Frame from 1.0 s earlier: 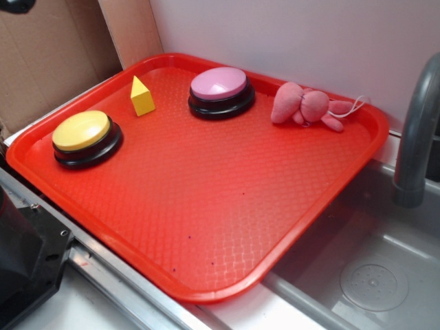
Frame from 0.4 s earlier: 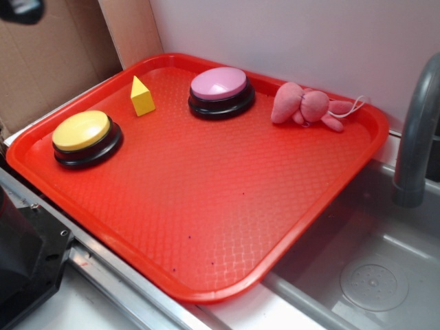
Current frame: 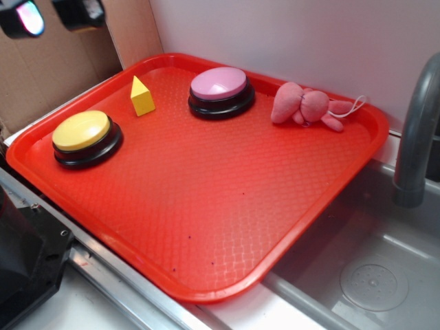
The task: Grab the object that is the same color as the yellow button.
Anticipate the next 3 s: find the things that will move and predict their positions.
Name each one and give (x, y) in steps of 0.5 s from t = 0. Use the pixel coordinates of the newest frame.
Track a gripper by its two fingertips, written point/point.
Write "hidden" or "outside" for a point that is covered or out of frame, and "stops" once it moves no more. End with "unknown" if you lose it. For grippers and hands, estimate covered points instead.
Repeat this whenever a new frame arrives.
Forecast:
yellow triangular block: (142, 97) (142, 97) (142, 97) (142, 97) (142, 97) (138, 89) (133, 65)
robot's right gripper: (45, 41)/(94, 31) (85, 59)/(134, 43) (113, 84)/(157, 67) (124, 98)/(164, 80) (129, 108)/(162, 92) (134, 107)/(155, 98) (136, 68)/(159, 65)

